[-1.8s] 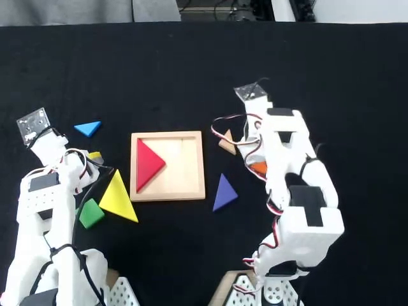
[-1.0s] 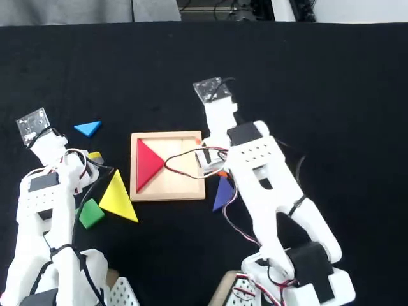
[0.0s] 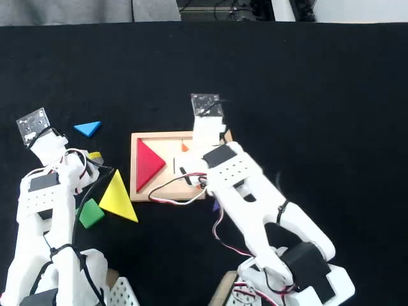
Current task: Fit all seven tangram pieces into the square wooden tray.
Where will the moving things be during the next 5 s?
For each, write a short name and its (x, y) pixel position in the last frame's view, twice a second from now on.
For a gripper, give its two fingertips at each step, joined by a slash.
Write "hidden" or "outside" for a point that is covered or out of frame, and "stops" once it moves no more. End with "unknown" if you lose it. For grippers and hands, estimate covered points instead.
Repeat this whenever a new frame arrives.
orange parallelogram: (191, 164) (191, 163) (184, 176) hidden (190, 172) stops
purple triangle: (224, 193) (224, 193) (224, 193) (224, 193) (224, 193) (224, 193) (224, 193) (224, 193) (224, 194) (222, 188) (219, 182)
right gripper: (185, 168)/(198, 166) (185, 166)/(199, 166) (180, 170)/(198, 168) (172, 180)/(184, 172) (175, 175)/(186, 168) (194, 166)/(205, 161) (213, 157)/(225, 153) (223, 178)/(236, 174) (227, 200)/(239, 195) (230, 190)/(242, 185) (229, 170)/(241, 166)

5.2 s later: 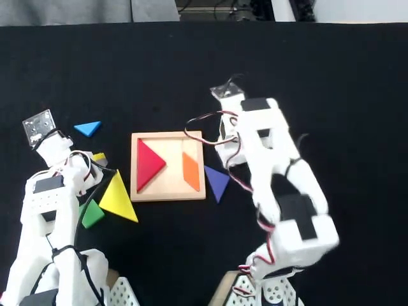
purple triangle: (217, 182) (217, 182) (217, 182) (217, 182) (217, 182) (217, 182) (217, 181) (217, 178) (203, 152) (195, 146) (187, 142)
right gripper: (228, 163)/(239, 159) (219, 182)/(232, 177) (211, 184)/(226, 178) (210, 182)/(226, 176) (208, 181)/(225, 175) (206, 182)/(224, 175) (207, 182)/(223, 174) (210, 180)/(224, 173) (198, 156)/(211, 149) (189, 150)/(202, 142) (182, 145)/(194, 137)

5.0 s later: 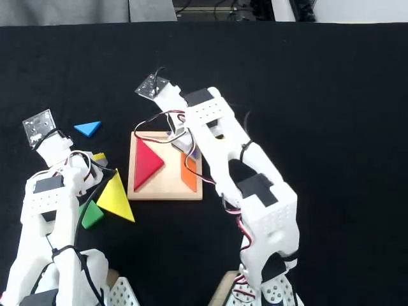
left gripper: (104, 155)/(107, 162) (104, 155)/(107, 162) (104, 155)/(107, 162) (104, 155)/(107, 162) (104, 155)/(107, 162) (104, 156)/(107, 164) (107, 162)/(110, 170) (125, 181)/(125, 189) (143, 199)/(140, 209) (153, 211)/(148, 221) (149, 210)/(144, 221)
right gripper: (182, 145)/(194, 137) (182, 142)/(196, 134) (185, 130)/(199, 122) (190, 128)/(204, 122) (195, 127)/(209, 121) (204, 140)/(217, 135) (214, 159)/(228, 153) (218, 156)/(231, 151) (222, 153)/(235, 149) stops

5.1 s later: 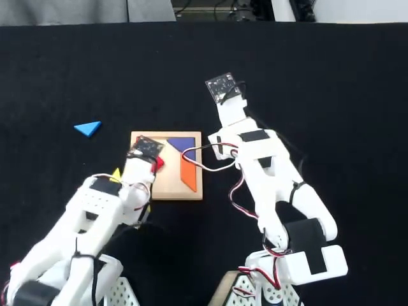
large yellow triangle: (115, 198) hidden (87, 182) (87, 182) (87, 182) (87, 181) (87, 180) (86, 180) stops
left gripper: (149, 210)/(143, 221) (125, 201)/(119, 215) (90, 189)/(85, 200) (91, 172)/(88, 180) (98, 178)/(95, 183) (100, 180)/(98, 185) (105, 184)/(103, 189) (103, 183)/(101, 188) (101, 182)/(99, 187) (100, 179)/(98, 186) (99, 185)/(96, 190)

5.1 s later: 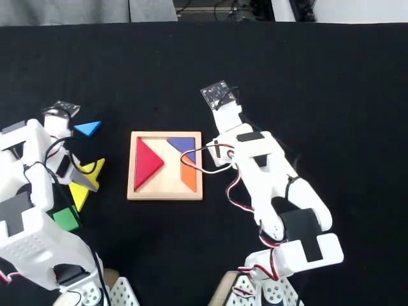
large yellow triangle: (84, 180) (84, 180) (88, 167) (117, 166) (159, 178) (163, 178) (164, 182) stops
left gripper: (98, 186)/(96, 192) (98, 182)/(96, 188) (102, 169)/(99, 175) (126, 172)/(123, 176) (162, 190)/(156, 192) (166, 190)/(161, 192) (170, 195)/(164, 197) (144, 141)/(138, 144) (73, 139)/(68, 147) (61, 217)/(55, 221) (68, 234)/(63, 238)
right gripper: (223, 158)/(237, 153) (223, 158)/(237, 153) (225, 158)/(238, 153) (242, 152)/(255, 149) (268, 142)/(282, 142) stops

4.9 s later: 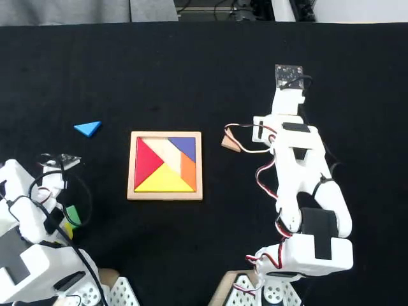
green square: (68, 219) (70, 211) (70, 208) (70, 205) (71, 195) hidden hidden (72, 185) stops
left gripper: (71, 238)/(65, 242) (63, 215)/(58, 222) (70, 193)/(64, 201) (68, 220)/(61, 226) (74, 214)/(67, 221) (81, 193)/(73, 201) (73, 158)/(66, 166) (64, 124)/(58, 131) (66, 120)/(60, 127) (71, 125)/(64, 132) (76, 130)/(68, 137)
right gripper: (268, 142)/(282, 142) (266, 145)/(280, 146) (265, 145)/(279, 146) (263, 145)/(277, 145) (263, 145)/(277, 145) (263, 145)/(277, 145) (263, 145)/(277, 145) (263, 145)/(277, 145) (262, 146)/(276, 145) stops

